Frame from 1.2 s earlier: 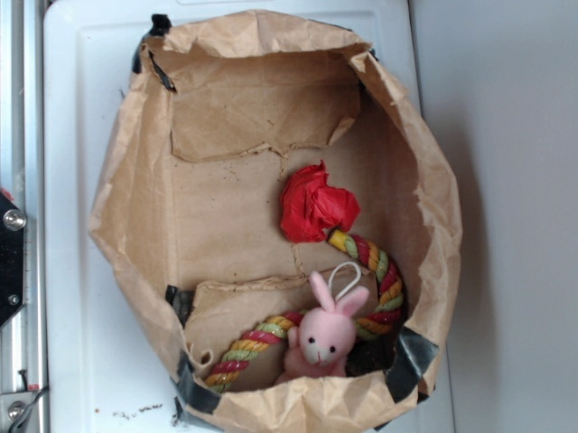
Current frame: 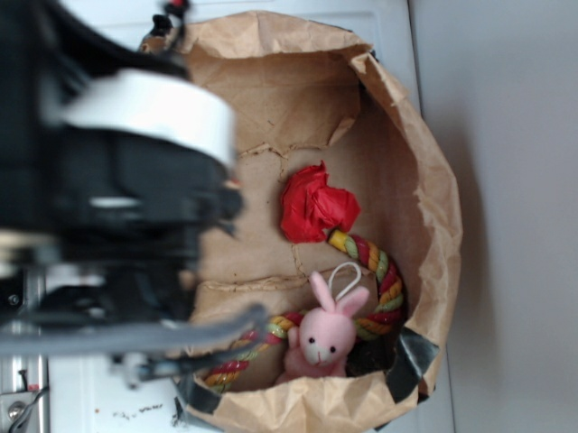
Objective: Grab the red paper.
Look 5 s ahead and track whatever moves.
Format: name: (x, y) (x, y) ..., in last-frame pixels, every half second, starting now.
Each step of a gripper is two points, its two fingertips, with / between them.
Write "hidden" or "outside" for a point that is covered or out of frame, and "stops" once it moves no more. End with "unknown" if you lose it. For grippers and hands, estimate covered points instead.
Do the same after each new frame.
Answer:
crumpled red paper: (316, 204) (316, 204) (316, 204) (316, 204) (316, 204) (312, 201) (307, 198) (305, 194) (291, 193) (256, 197) (221, 200)
robot's right gripper: (215, 155)/(232, 274) (301, 136)/(311, 242) (326, 129)/(330, 232) (350, 140)/(328, 233) (372, 148)/(344, 231) (381, 144)/(350, 223) (363, 168)/(331, 243) (376, 161)/(352, 216) (370, 170)/(356, 202) (367, 173)/(356, 204) (294, 178)/(285, 220)

